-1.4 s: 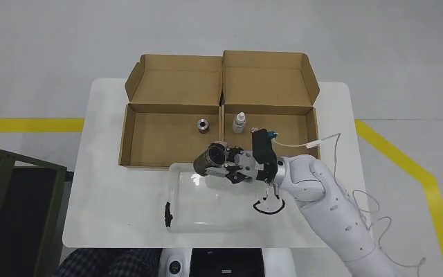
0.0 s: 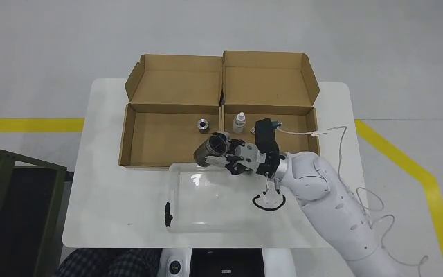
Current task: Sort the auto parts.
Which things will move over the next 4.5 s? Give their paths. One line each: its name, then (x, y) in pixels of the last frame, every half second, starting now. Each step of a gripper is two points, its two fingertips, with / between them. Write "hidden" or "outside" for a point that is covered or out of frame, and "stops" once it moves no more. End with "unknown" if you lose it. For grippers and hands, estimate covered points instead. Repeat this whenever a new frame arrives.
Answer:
dark metal cylindrical sleeve: (210, 150) (202, 140) (198, 137) (197, 141) (199, 143) stops
robot's right gripper: (206, 158)/(210, 140) (193, 146)/(201, 129) (189, 145)/(198, 130) (189, 146)/(198, 132) (190, 148)/(199, 133) (190, 152)/(201, 133) (185, 150)/(200, 123) (196, 154)/(216, 117) (237, 152)/(269, 115) (276, 156)/(317, 129)

